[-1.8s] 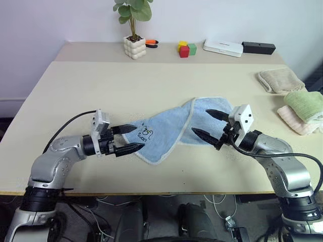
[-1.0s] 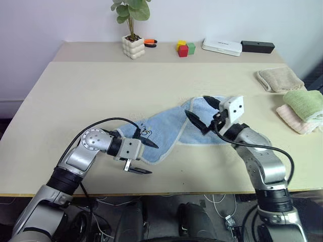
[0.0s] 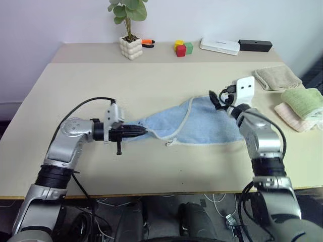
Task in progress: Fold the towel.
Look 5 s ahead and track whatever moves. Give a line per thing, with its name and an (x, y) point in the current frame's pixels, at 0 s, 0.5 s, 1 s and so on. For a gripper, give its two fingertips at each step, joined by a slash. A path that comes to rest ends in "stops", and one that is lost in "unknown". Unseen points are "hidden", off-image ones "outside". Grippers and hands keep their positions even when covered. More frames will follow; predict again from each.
light blue towel: (187, 124) (187, 124) (186, 124) (181, 124) (171, 131) (173, 133) (172, 133) (171, 132) (160, 62) (157, 73) (159, 117)
left gripper: (146, 129)/(147, 132) (141, 124)/(143, 126) (139, 122)/(141, 124) (121, 111)/(123, 112) (103, 109)/(105, 110) (112, 111)/(114, 112) (115, 112)/(117, 114) (116, 112)/(119, 114) (85, 43)/(88, 45) (87, 65)/(90, 67) (88, 120)/(91, 123)
right gripper: (233, 84)/(209, 91) (233, 89)/(211, 94) (227, 93)/(216, 95) (223, 96)/(220, 98) (213, 131)/(210, 134) (214, 133)/(204, 147) (210, 134)/(206, 153) (207, 140)/(205, 144) (227, 51)/(224, 54) (222, 68)/(219, 71) (220, 124)/(217, 127)

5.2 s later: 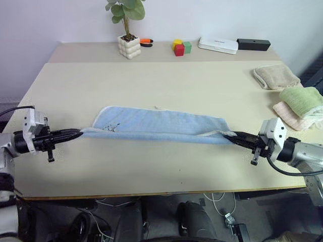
light blue towel: (159, 126) (165, 124) (168, 123) (168, 124) stops
left gripper: (81, 130)/(83, 133) (92, 106)/(95, 108) (101, 104)/(103, 105) (105, 104)/(108, 105) (101, 105)/(115, 115) (84, 97)/(100, 103) (140, 87)/(143, 88) (139, 106)/(141, 107) (114, 105)/(116, 106) (109, 93)/(123, 102) (119, 102)/(125, 117)
right gripper: (226, 132)/(223, 135) (230, 113)/(228, 115) (228, 111)/(226, 113) (225, 112)/(223, 114) (232, 112)/(217, 127) (249, 103)/(230, 116) (194, 103)/(191, 105) (205, 115)/(202, 117) (230, 114)/(227, 115) (247, 126)/(232, 120) (228, 134)/(227, 140)

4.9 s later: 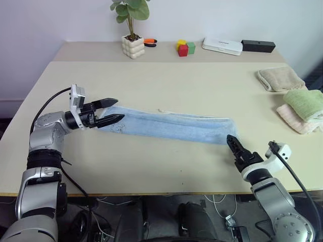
light blue towel: (167, 126) (167, 126) (165, 126) (166, 125) (167, 124) (163, 124) (161, 124) stops
left gripper: (118, 100)/(125, 115) (122, 106)/(125, 124) (119, 107)/(123, 125) (119, 105)/(124, 123) (119, 103)/(125, 120) (118, 104)/(125, 121) (118, 104)/(125, 121) (119, 103)/(126, 121) (118, 105)/(126, 122) (113, 114)/(122, 125) (109, 121)/(117, 124)
right gripper: (228, 135)/(228, 140) (226, 132)/(226, 138) (229, 127)/(229, 131) (212, 119)/(211, 123) (196, 112)/(193, 114) (176, 121)/(173, 126) (165, 122)/(156, 135) (180, 101)/(175, 106) (179, 110)/(177, 112) (182, 106)/(176, 117) (187, 101)/(178, 124)

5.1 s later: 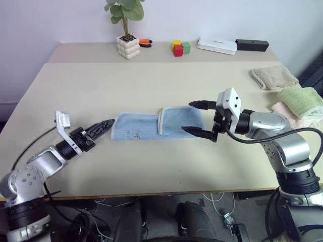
light blue towel: (160, 125) (160, 125) (163, 124) (172, 122) (181, 121) (188, 120) (188, 121) stops
left gripper: (111, 120)/(115, 120) (118, 129)/(116, 135) (124, 130)/(122, 134) (150, 126)/(150, 130) (177, 122)/(179, 125) (198, 117)/(202, 121) (194, 112)/(201, 119) (191, 107)/(200, 117) (181, 95)/(184, 96) (183, 107)/(186, 108) (179, 111)/(181, 112)
right gripper: (188, 104)/(181, 128) (185, 105)/(177, 129) (185, 104)/(176, 127) (203, 105)/(192, 126) (221, 105)/(208, 124) (234, 104)/(219, 122) (231, 95)/(214, 111) (227, 86)/(209, 100) (199, 92)/(193, 94) (190, 108)/(188, 110) (203, 109)/(201, 110)

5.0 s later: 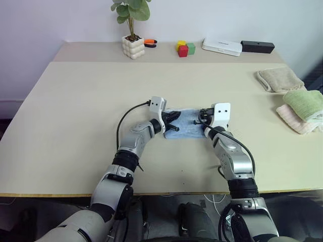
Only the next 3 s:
light blue towel: (187, 123) (183, 122) (181, 122) (181, 122) (179, 121) (229, 102) (246, 116)
left gripper: (179, 111)/(181, 112) (168, 101)/(181, 105) (158, 96)/(170, 110) (136, 98)/(143, 117) (136, 98)/(144, 117) (148, 93)/(156, 111) (156, 92)/(163, 110)
right gripper: (203, 109)/(201, 110) (222, 102)/(204, 105) (221, 102)/(206, 100) (201, 121)/(188, 122) (190, 123)/(186, 120) (240, 105)/(238, 102) (257, 122)/(257, 118)

